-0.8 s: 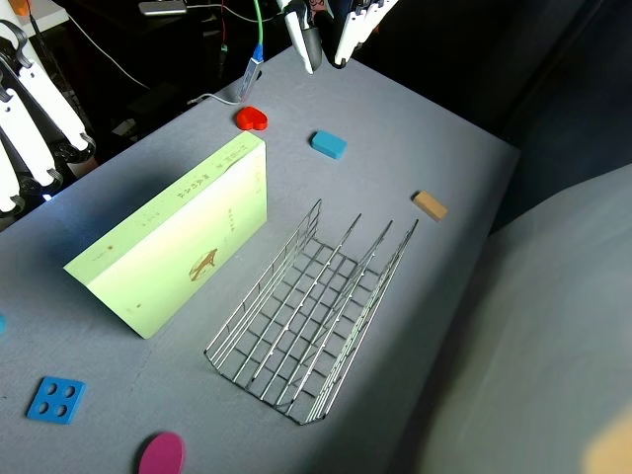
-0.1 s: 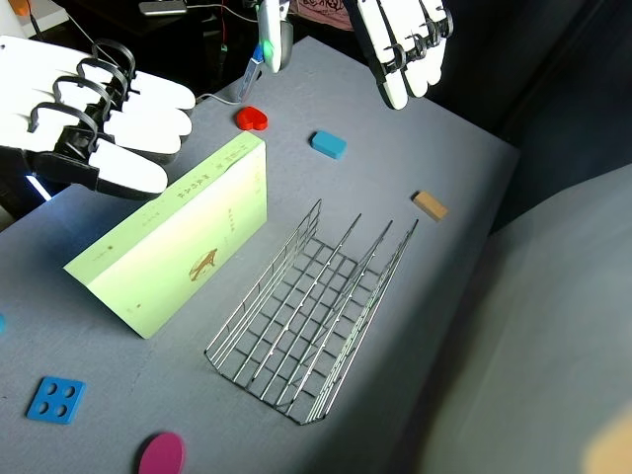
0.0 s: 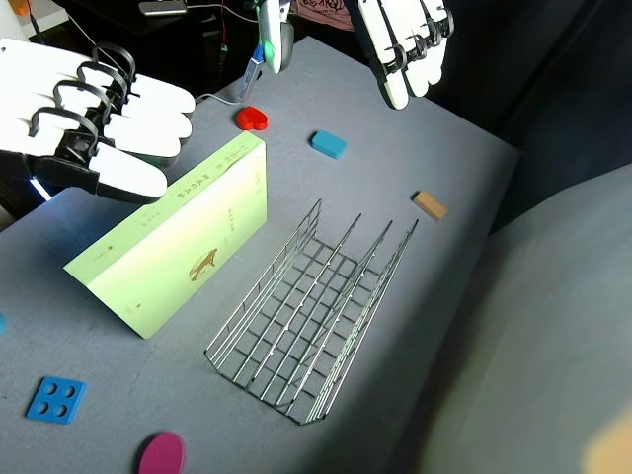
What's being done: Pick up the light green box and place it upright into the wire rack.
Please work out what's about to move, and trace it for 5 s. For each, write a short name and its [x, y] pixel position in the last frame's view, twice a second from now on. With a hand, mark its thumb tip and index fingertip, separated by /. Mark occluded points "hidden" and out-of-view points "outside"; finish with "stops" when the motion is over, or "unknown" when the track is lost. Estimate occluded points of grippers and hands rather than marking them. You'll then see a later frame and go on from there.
light green box: [176, 231] [176, 231] [176, 231] [176, 231] [176, 231] [176, 231] [172, 232] [168, 234] [171, 233] [187, 227] [202, 221]
left robot hand: [54, 117]/[192, 104] [79, 130]/[211, 133] [112, 145]/[239, 156] [148, 161]/[269, 175] [166, 167]/[276, 193] [178, 172]/[279, 202] [178, 178]/[260, 205] [177, 184]/[236, 207] [183, 181]/[235, 202] [201, 164]/[271, 185] [219, 147]/[307, 168]
right robot hand: [276, 71]/[398, 107] [280, 71]/[399, 105] [287, 71]/[404, 103] [302, 72]/[420, 98] [314, 72]/[430, 93] [316, 73]/[429, 92] [318, 74]/[429, 92] [320, 75]/[429, 92] [322, 75]/[430, 91] [324, 72]/[432, 88] [325, 69]/[434, 85]

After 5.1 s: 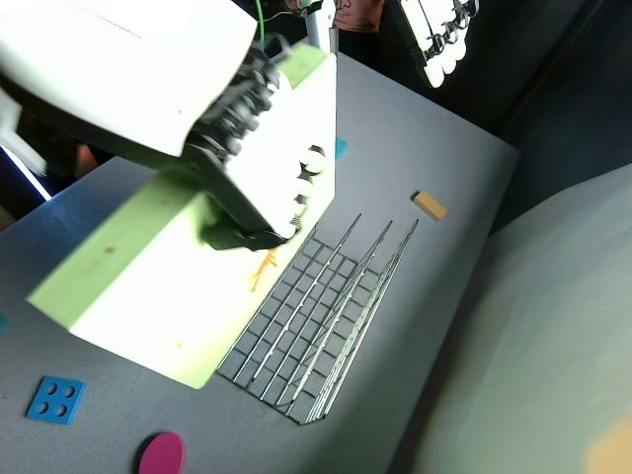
light green box: [205, 220] [237, 223] [259, 230] [270, 238] [284, 245] [293, 258] [288, 271] [286, 272] [289, 277] [294, 279] [295, 279]
metal wire rack: [311, 316] [311, 316] [311, 316] [311, 316] [311, 316] [311, 316] [311, 316] [310, 315] [320, 321] stops
left robot hand: [222, 143]/[314, 165] [245, 156]/[326, 175] [263, 169]/[333, 189] [273, 181]/[337, 202] [282, 194]/[341, 214] [292, 209]/[345, 230] [285, 225]/[336, 245] [283, 228]/[334, 248] [279, 228]/[351, 250] [266, 215]/[357, 243] [169, 207]/[292, 238]
right robot hand: [325, 68]/[434, 85] [324, 68]/[434, 85] [323, 68]/[433, 85] [322, 69]/[433, 86] [320, 69]/[432, 88] [319, 69]/[432, 89] [319, 69]/[431, 89] [316, 69]/[429, 90] [317, 68]/[430, 87] [307, 67]/[424, 92] [283, 75]/[401, 105]

